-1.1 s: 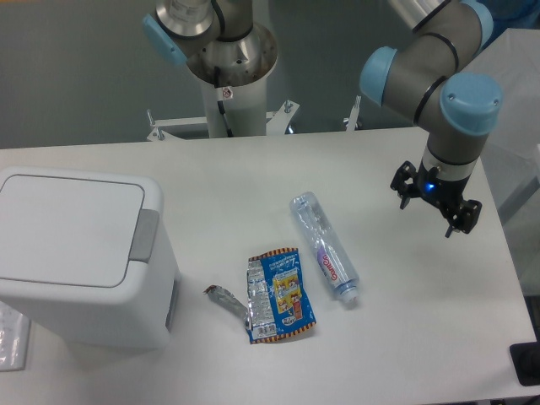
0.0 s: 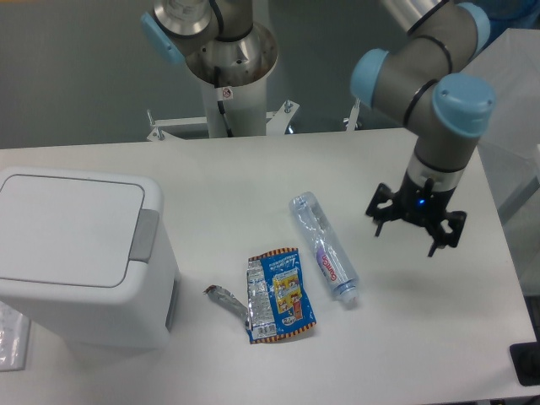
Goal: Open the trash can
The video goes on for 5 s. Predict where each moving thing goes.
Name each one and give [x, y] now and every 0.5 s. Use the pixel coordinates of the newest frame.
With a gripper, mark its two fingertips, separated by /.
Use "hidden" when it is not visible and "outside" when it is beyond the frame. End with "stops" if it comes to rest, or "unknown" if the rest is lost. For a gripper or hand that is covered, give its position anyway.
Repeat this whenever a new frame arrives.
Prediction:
white trash can lid: [67, 230] [67, 230] [67, 230] [67, 230] [67, 230] [67, 230] [54, 223] [14, 205] [5, 202] stops
gripper: [432, 252]/[383, 234] [386, 279]/[333, 266] [338, 270]/[281, 261] [287, 250]/[225, 236] [216, 242]/[154, 220] [214, 260]/[152, 239] [215, 262]/[153, 241] [212, 264]/[151, 244] [212, 263]/[150, 242] [262, 261]/[199, 246] [384, 250]/[323, 240]

